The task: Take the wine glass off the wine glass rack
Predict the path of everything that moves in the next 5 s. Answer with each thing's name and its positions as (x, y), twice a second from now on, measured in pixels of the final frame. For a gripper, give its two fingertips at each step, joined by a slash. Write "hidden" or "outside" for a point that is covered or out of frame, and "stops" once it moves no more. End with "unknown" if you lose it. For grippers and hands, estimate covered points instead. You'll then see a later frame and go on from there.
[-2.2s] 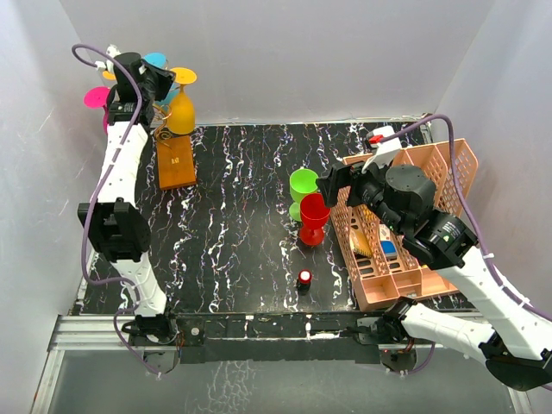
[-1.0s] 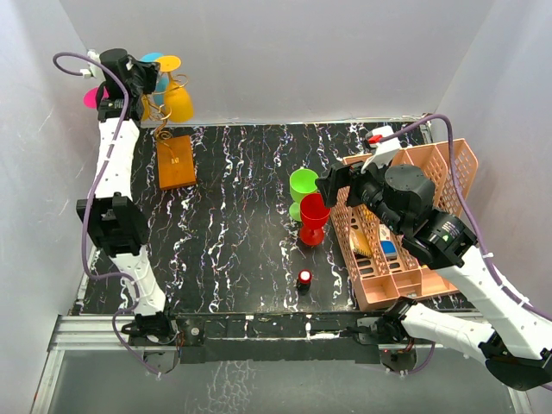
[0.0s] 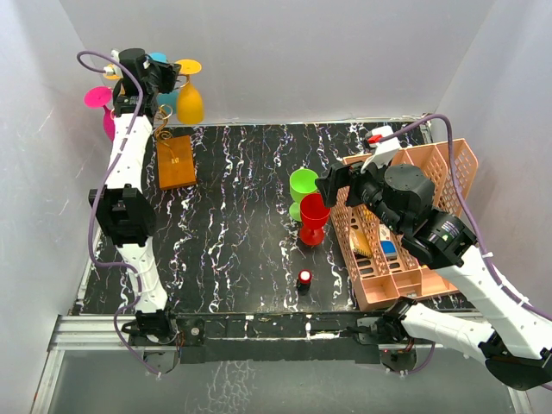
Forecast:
yellow plastic wine glass: (190, 97) (208, 94) (227, 97) (237, 108) (253, 121) (270, 134) (294, 136) (333, 137) (294, 172) (298, 204) (306, 233)
robot's left gripper: (178, 68)/(178, 66) (195, 65)/(195, 64) (217, 71)/(217, 70) (214, 81)/(213, 80) (224, 98)/(222, 98) (228, 112)/(227, 112) (244, 127)/(230, 123) (227, 136)/(233, 132) (173, 139)/(195, 132) (166, 141)/(190, 131) (169, 140)/(193, 131)
robot's right gripper: (317, 179)/(351, 169) (315, 180)/(348, 170) (283, 182)/(312, 176) (276, 146)/(295, 149) (275, 145)/(277, 145) (285, 145)/(283, 142) (299, 145)/(298, 144) (331, 149)/(332, 148) (298, 182)/(299, 181) (275, 234)/(276, 233) (297, 243)/(298, 242)

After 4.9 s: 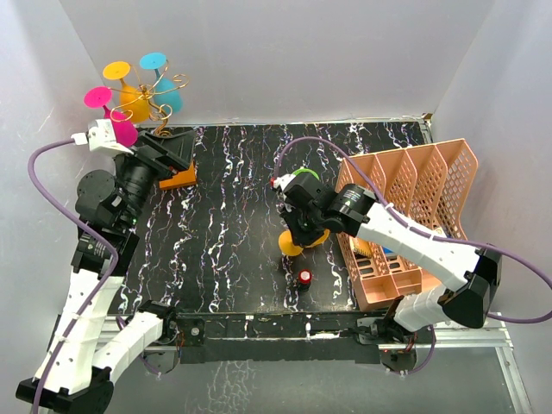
yellow plastic wine glass: (304, 232) (315, 239) (324, 244) stops
robot's left gripper: (169, 140)/(193, 131) (168, 140)/(193, 131) (168, 141)/(193, 132) (168, 140)/(194, 132) (169, 139)/(195, 130) (171, 123)/(202, 112) (141, 100)/(166, 81) (82, 103)/(96, 75) (86, 113)/(91, 90) (89, 110)/(91, 95) (87, 100)/(88, 96)
robot's right gripper: (295, 242)/(296, 241) (308, 250)/(310, 249) (315, 253)/(317, 252) (313, 254)/(318, 251) (297, 232)/(321, 220) (299, 209)/(331, 195) (307, 209)/(338, 194) (314, 206)/(346, 190) stops

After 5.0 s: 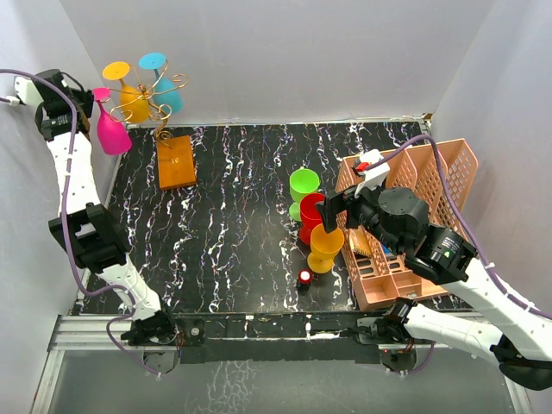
pink plastic wine glass: (110, 126) (102, 126) (98, 119) (104, 116) (111, 113) (108, 113) (95, 109) (128, 78) (199, 95) (244, 126) (274, 145)
robot's left gripper: (87, 99)/(87, 96) (85, 96)/(86, 93) (83, 87)/(83, 85) (92, 83)/(92, 82) (101, 80)/(102, 79) (99, 79)/(99, 78) (74, 80)/(74, 79) (114, 50)/(114, 49) (181, 74)/(180, 74) (216, 117)/(215, 117) (243, 135)/(242, 135)
robot's right gripper: (316, 203)/(349, 187) (316, 203)/(349, 187) (316, 203)/(349, 187) (316, 203)/(349, 187) (316, 204)/(348, 187) (315, 205)/(347, 188) (314, 206)/(346, 189) (292, 210)/(321, 192) (261, 189)/(285, 174) (284, 156)/(291, 149) (296, 165)/(291, 157)

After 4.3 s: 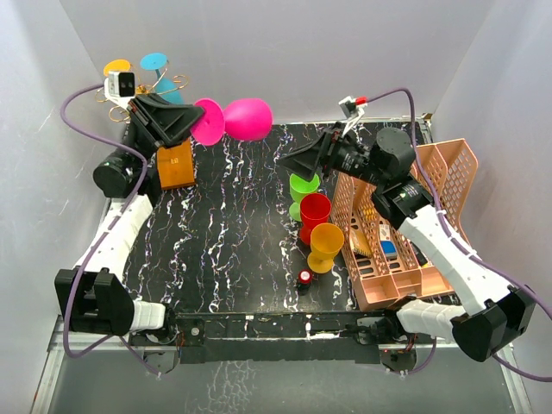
pink plastic wine glass: (233, 120) (264, 139) (294, 157) (311, 156) (303, 162) (285, 186) (283, 208) (282, 222) stops
robot's left gripper: (204, 106)/(203, 106) (241, 132)/(240, 132) (247, 136)/(244, 136) (263, 144)/(245, 154) (214, 146)/(225, 157) (190, 145)/(213, 149) (188, 144)/(213, 149) (180, 146)/(207, 152) (183, 146)/(210, 151) stops
robot's right gripper: (278, 160)/(291, 152) (291, 159)/(289, 150) (307, 172)/(306, 170) (324, 173)/(324, 171) (304, 165)/(305, 164) (257, 218)/(258, 217) (263, 232)/(264, 231) (274, 233)/(275, 231) (276, 233)/(277, 232) (275, 235)/(280, 231) (265, 222)/(282, 211)

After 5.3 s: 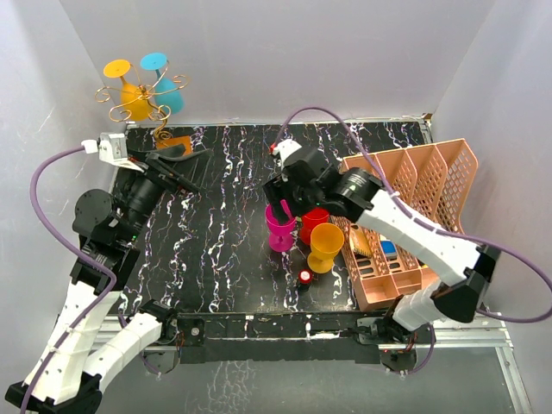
robot's left gripper: (185, 144)/(212, 148) (178, 119)/(213, 111) (138, 86)/(167, 68) (112, 81)/(122, 54) (109, 79)/(113, 58) (113, 83)/(115, 66) (112, 80)/(113, 66) (114, 78)/(115, 71) (112, 71)/(112, 70) (112, 63)/(112, 62) (123, 64)/(123, 62)
robot's right gripper: (273, 214)/(297, 200) (281, 199)/(312, 182) (286, 194)/(319, 181) (294, 190)/(328, 178) stops

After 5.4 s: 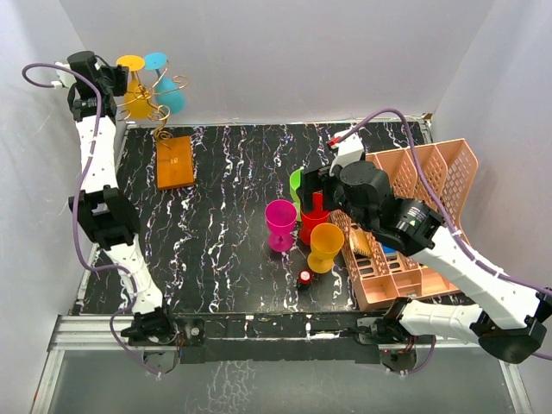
yellow plastic wine glass: (136, 91) (122, 86) (103, 83) (106, 42) (175, 33) (259, 90) (291, 137) (307, 144) (316, 147) (317, 137) (285, 150)
robot's left gripper: (125, 70)/(125, 68) (110, 64)/(110, 63) (94, 66)/(94, 64) (80, 25)/(80, 24) (169, 34)/(169, 33) (232, 93)/(231, 93) (256, 134)/(255, 134) (255, 141)/(254, 141) (262, 149)/(247, 155) (241, 152)/(241, 170) (221, 153)/(231, 171)
robot's right gripper: (298, 189)/(332, 178) (300, 188)/(335, 178) (299, 189)/(333, 179) (297, 188)/(332, 178) (286, 188)/(318, 177) (304, 151)/(324, 147) (313, 149)/(316, 142) (328, 156)/(325, 150) (330, 159)/(329, 157) (324, 138)/(325, 138) (265, 174)/(266, 174)

